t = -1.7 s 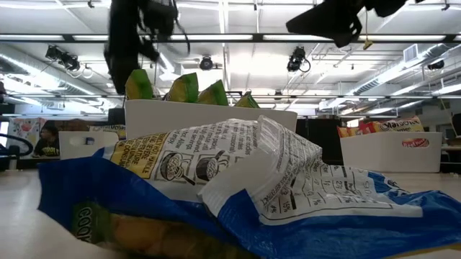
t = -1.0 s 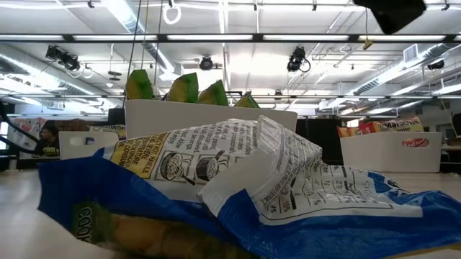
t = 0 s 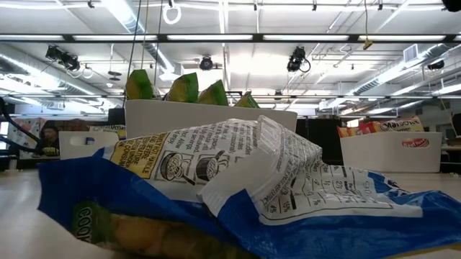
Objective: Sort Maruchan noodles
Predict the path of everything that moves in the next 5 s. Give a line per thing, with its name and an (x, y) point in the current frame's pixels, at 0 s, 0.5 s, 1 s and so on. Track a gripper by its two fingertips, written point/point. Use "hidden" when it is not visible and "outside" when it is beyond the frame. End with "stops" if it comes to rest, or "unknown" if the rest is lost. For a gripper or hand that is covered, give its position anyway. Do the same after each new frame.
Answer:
blue Maruchan noodle packet: hidden (6, 165) (3, 156) hidden hidden hidden (23, 124) (119, 81) (116, 81) (116, 94) (104, 119)
robot's left gripper: outside outside (5, 167)/outside outside outside outside outside (114, 66)/(114, 66) (119, 66)/(119, 66) (112, 82)/(112, 82) (110, 107)/(110, 107)
robot's right gripper: outside outside outside outside/(415, 25) outside/(418, 61) outside/(442, 98) outside/(401, 57) (449, 16)/(394, 46) outside/(410, 68) outside/(442, 110) outside/(453, 112)

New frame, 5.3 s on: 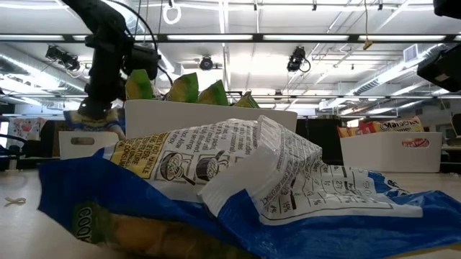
blue Maruchan noodle packet: (246, 196) (246, 196) (246, 196) (246, 196) (246, 196) (246, 196) (246, 196) (225, 194) (228, 118) (290, 14) (304, 26)
robot's left gripper: (98, 117)/(98, 117) (96, 119)/(96, 119) (99, 115)/(96, 121) (112, 86)/(110, 94) (121, 80)/(129, 71) (156, 49)/(147, 11) outside outside outside outside outside
robot's right gripper: outside outside outside/(448, 105) outside/(444, 94) outside/(411, 96) outside/(439, 132) outside/(376, 164) (342, 213)/(296, 173) (373, 93)/(368, 93) outside (313, 2)/(313, 3)

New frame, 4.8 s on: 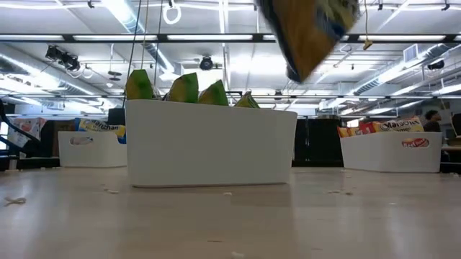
blue Maruchan noodle packet: (100, 140) (100, 140) (100, 140) (100, 140) (100, 140) (100, 140) hidden (134, 142) stops
blue Maruchan noodle packet: (308, 22) (296, 31) (285, 41) (205, 63) (105, 90) (104, 119) (115, 129) hidden hidden hidden hidden
white plastic bin with handle slots: (102, 149) (102, 149) (102, 149) (102, 149) (102, 149) (107, 149) (117, 149) (151, 150) stops
robot's left gripper: outside outside (288, 22)/(298, 16) (231, 40)/(231, 40) (111, 78)/(111, 79) (118, 107)/(118, 107) (135, 112)/(135, 112) (172, 109)/(172, 109) (160, 116)/(160, 116) (163, 110)/(163, 110) (149, 125)/(151, 125)
robot's right gripper: outside (307, 16)/(308, 16) (293, 15)/(293, 16) (291, 11)/(294, 19) (301, 48)/(300, 59) (302, 32)/(300, 47) (305, 24)/(300, 39) (300, 29)/(296, 44) (308, 19)/(303, 36) (295, 25)/(291, 41) (294, 21)/(288, 35)

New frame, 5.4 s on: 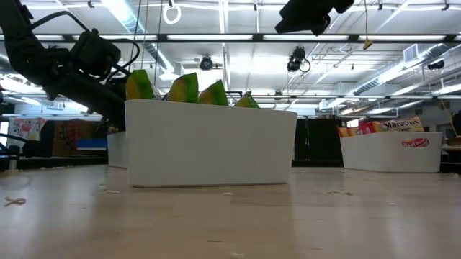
blue Maruchan noodle packet: (133, 143) (134, 142) (134, 142) (134, 142) (109, 140) (104, 140) stops
white plastic bin with handle slots: (150, 150) (151, 150) (151, 150) (151, 150) (118, 149) (112, 149) stops
robot's left gripper: (154, 131)/(157, 129) (145, 131)/(154, 127) (171, 87)/(183, 79) (202, 138)/(215, 139) (143, 140)/(149, 147) (145, 97)/(152, 102) (174, 42)/(172, 37) (169, 25)/(169, 21) (135, 10)/(132, 6) (119, 41)/(116, 37) (124, 67)/(122, 64)
robot's right gripper: (282, 17)/(278, 31) (276, 26)/(275, 40) (278, 49)/(276, 58) (285, 46)/(282, 55) (298, 45)/(292, 55) (302, 62)/(293, 71) (299, 55)/(296, 57) (301, 49)/(300, 52) (342, 12)/(340, 15) (368, 29)/(366, 33) (357, 73)/(354, 75)

